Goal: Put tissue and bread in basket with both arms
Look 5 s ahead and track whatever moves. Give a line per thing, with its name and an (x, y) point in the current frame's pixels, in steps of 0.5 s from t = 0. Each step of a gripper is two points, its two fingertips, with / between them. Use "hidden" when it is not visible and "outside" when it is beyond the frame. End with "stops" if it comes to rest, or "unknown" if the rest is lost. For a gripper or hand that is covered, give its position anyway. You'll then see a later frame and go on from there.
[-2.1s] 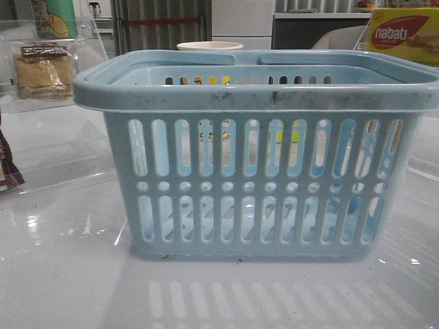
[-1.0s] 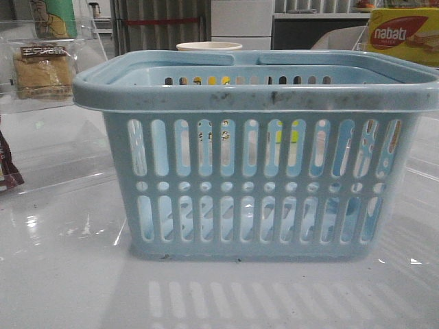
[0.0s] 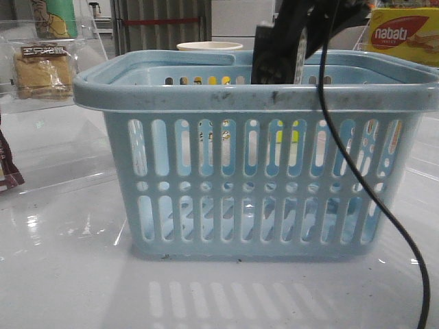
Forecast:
black tissue pack: (278, 65) (291, 111) (305, 156) (313, 184) stops
bread in clear wrapper: (44, 71) (44, 71) (44, 71) (44, 71) (44, 71) (44, 71) (44, 71) (43, 71) (45, 69) (39, 32) (133, 12)
left gripper: outside outside outside outside outside outside (35, 46)/(30, 41) (42, 54)/(36, 49) (29, 62)/(9, 67) (14, 14)/(3, 14) outside

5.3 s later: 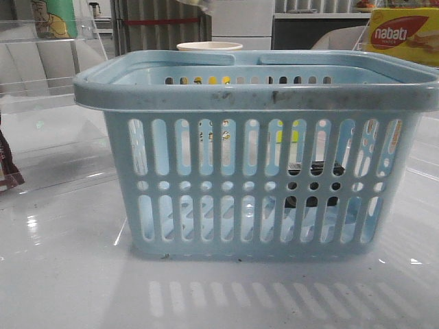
bread in clear wrapper: (187, 0) (229, 86) (218, 160) (219, 164) stops

